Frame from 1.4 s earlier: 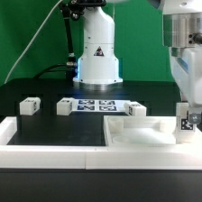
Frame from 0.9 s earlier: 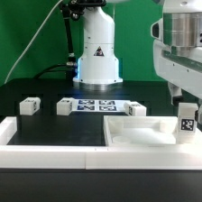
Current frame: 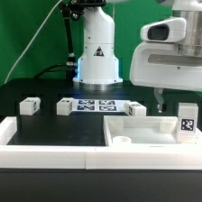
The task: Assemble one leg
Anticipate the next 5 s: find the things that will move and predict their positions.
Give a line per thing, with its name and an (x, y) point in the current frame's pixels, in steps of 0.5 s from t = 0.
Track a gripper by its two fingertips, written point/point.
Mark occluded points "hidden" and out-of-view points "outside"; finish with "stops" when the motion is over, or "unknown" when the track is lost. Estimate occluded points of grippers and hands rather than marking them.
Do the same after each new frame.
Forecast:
gripper: (167, 112)/outside (172, 114)/(197, 115) (176, 114)/(194, 115) (179, 114)/(195, 118) (182, 114)/(190, 119) (187, 114)/(186, 119) (190, 112)/(190, 122) (184, 110)/(200, 120) (178, 110)/outside (177, 111)/outside (178, 113)/outside

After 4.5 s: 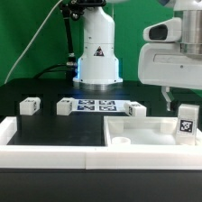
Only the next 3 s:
gripper: (177, 111)/outside (178, 113)/outside (181, 113)/(199, 115) (186, 112)/(200, 116) (191, 113)/(197, 117) (193, 113)/(193, 117) (194, 111)/(195, 119)

